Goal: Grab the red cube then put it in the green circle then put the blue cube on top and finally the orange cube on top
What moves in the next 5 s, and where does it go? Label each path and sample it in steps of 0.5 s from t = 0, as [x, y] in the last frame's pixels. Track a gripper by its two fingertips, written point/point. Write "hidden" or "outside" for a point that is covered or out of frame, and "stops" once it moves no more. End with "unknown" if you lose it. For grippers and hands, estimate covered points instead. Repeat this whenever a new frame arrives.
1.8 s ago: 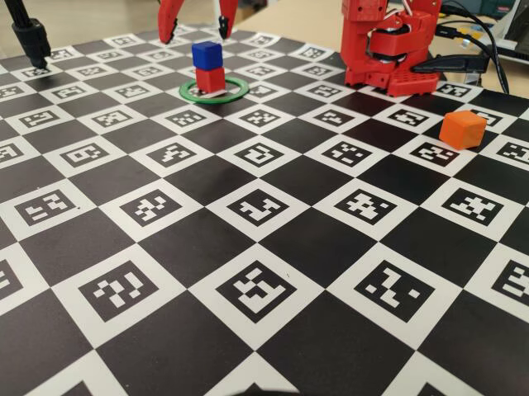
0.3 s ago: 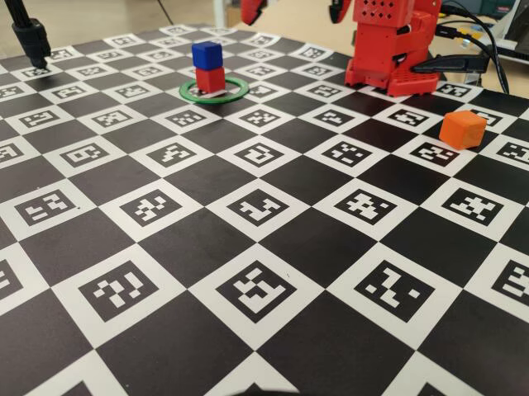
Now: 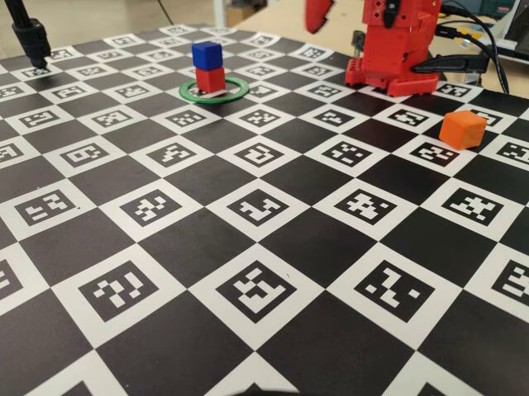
red robot gripper: [312, 32]/[388, 27] outside [498, 44]/[527, 35] [513, 73]/[527, 60] [485, 105]/[507, 88] [465, 130]/[493, 111] [469, 139]/[494, 121] [463, 141]/[490, 122] [456, 143]/[485, 123] [448, 142]/[483, 124] [444, 142]/[489, 129]

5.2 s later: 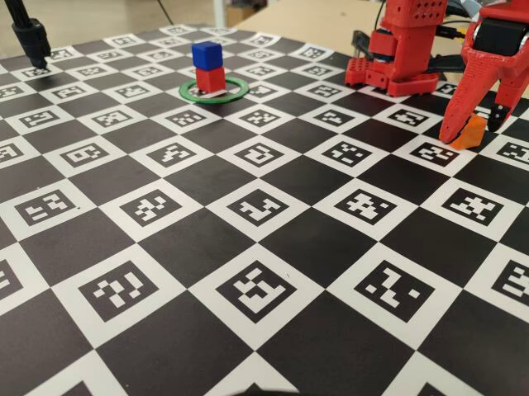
orange cube: [463, 130] [462, 130] [460, 131] [457, 131] [452, 131] [443, 134] [434, 123] [425, 112] [417, 103] hidden hidden
red robot gripper: [445, 144]/[493, 131] [427, 148]/[484, 138] [426, 153]/[483, 144] [422, 156]/[477, 146] [414, 155]/[469, 140] [404, 156]/[453, 139] [402, 144]/[443, 128] [401, 132]/[433, 117] [399, 123]/[425, 109] outside outside

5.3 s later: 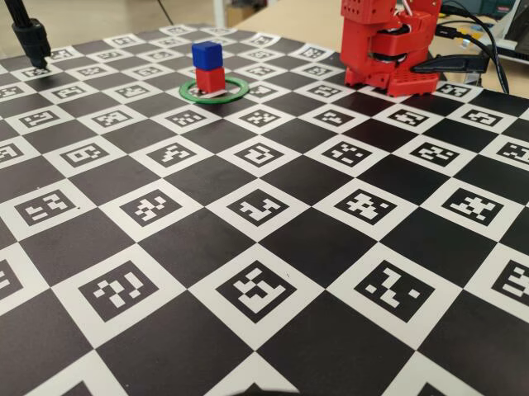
orange cube: hidden hidden hidden [206, 2] [208, 19] [209, 28] [208, 30] stops
red robot gripper: outside outside outside [189, 15]/[220, 8] [191, 33]/[221, 25] [193, 43]/[222, 35] [192, 45]/[221, 37] [180, 45]/[221, 39] [165, 40]/[225, 37] [169, 36]/[232, 34] outside

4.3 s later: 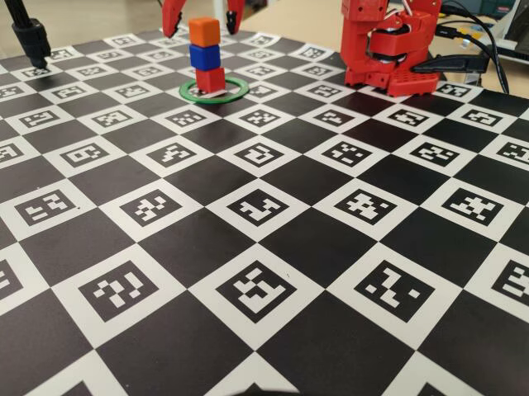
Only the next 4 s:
red robot gripper: [169, 36]/[232, 34] outside outside [274, 19]/[272, 20] [270, 59]/[267, 60] [281, 91]/[277, 91] [294, 100]/[290, 100] [304, 101]/[299, 102] [314, 103]/[308, 104]

